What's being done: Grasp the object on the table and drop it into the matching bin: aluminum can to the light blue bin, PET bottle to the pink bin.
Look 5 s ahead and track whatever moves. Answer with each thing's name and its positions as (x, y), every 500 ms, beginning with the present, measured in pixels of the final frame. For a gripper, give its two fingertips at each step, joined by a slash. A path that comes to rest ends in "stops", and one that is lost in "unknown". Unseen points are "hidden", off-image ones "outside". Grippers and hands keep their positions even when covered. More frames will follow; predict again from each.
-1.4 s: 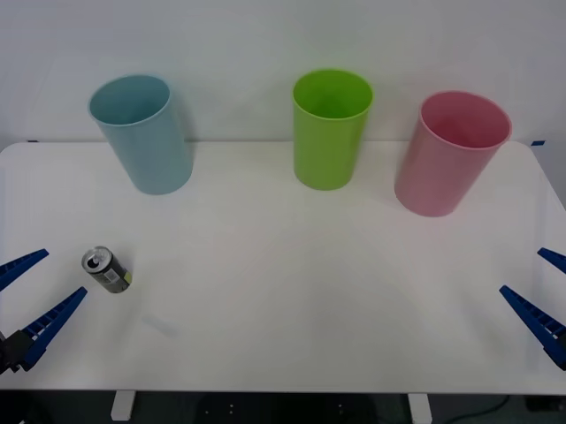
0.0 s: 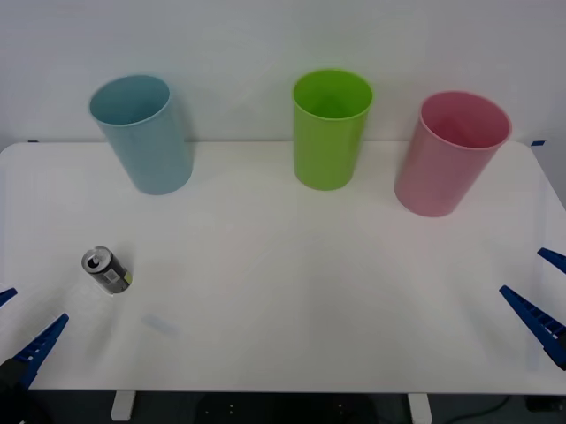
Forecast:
black aluminum can: (107, 269) (107, 269) (107, 269) (107, 269) (107, 269) (107, 269) (107, 269) (105, 268) (103, 268) (79, 246) (47, 212)
robot's left gripper: (61, 315)/(14, 291) (65, 322)/(12, 307) (86, 313)/(36, 303) (105, 297)/(58, 287) (121, 286)/(77, 276) (133, 270)/(90, 261) (136, 264)/(95, 255) (119, 260)/(110, 258) (114, 258)/(111, 257) (93, 240)/(90, 240) (55, 201)/(52, 201)

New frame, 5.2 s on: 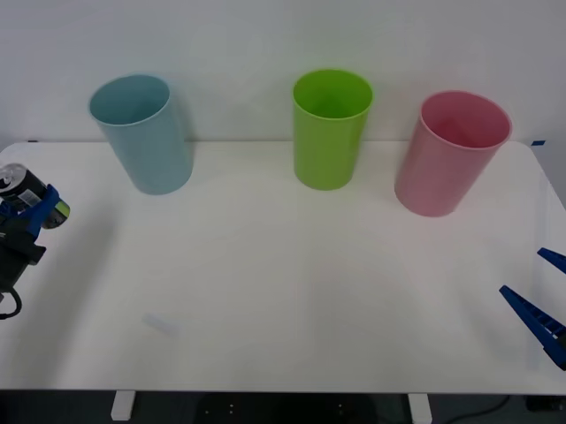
black aluminum can: (32, 196) (49, 154) (67, 112) (84, 73) (93, 65) (102, 57) (111, 49) hidden hidden hidden hidden
robot's left gripper: (42, 184)/(39, 183) (52, 126)/(49, 125) (71, 83)/(67, 83) (96, 62)/(93, 62) (114, 51)/(110, 51) (119, 44)/(115, 43) (128, 43)/(103, 42) (141, 46)/(93, 47) (129, 56)/(82, 58) (96, 96)/(51, 91) (53, 144)/(8, 129)

